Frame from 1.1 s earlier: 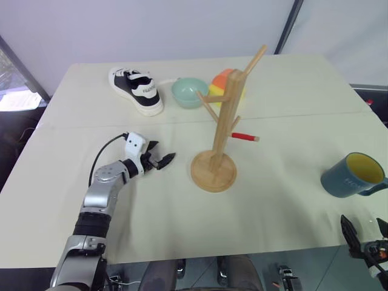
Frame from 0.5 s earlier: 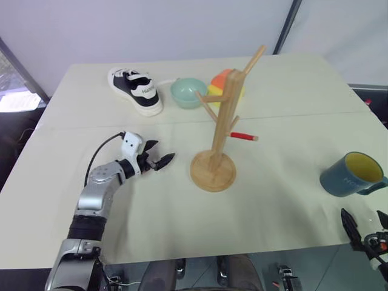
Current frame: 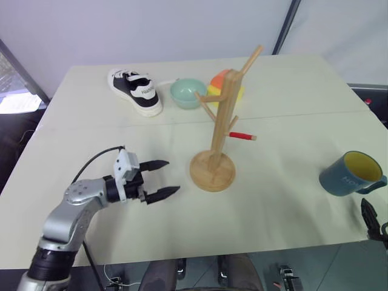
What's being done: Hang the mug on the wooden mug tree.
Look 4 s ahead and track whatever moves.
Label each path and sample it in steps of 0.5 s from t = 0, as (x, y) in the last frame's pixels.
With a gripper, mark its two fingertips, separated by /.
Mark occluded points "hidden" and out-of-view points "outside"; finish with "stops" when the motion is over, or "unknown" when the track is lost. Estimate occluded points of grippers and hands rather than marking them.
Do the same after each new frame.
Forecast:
blue mug with yellow interior: (352, 175) (349, 172) (347, 170) (347, 169) (330, 168) (292, 170) (254, 170) (241, 165) (230, 162)
left gripper: (169, 162)/(180, 187) (183, 175)/(192, 207) (195, 178)/(202, 213) (199, 177)/(206, 213) (194, 173)/(203, 207) (182, 161)/(192, 191) (171, 147)/(182, 174) (173, 148)/(184, 176) (172, 149)/(184, 176)
right gripper: (363, 198)/(387, 200) (364, 191)/(387, 192) (358, 186)/(385, 185) (354, 178)/(371, 176) (344, 170)/(350, 167) (307, 159)/(312, 155) (265, 147)/(268, 141) (252, 141)/(256, 131) (240, 144)/(249, 118)

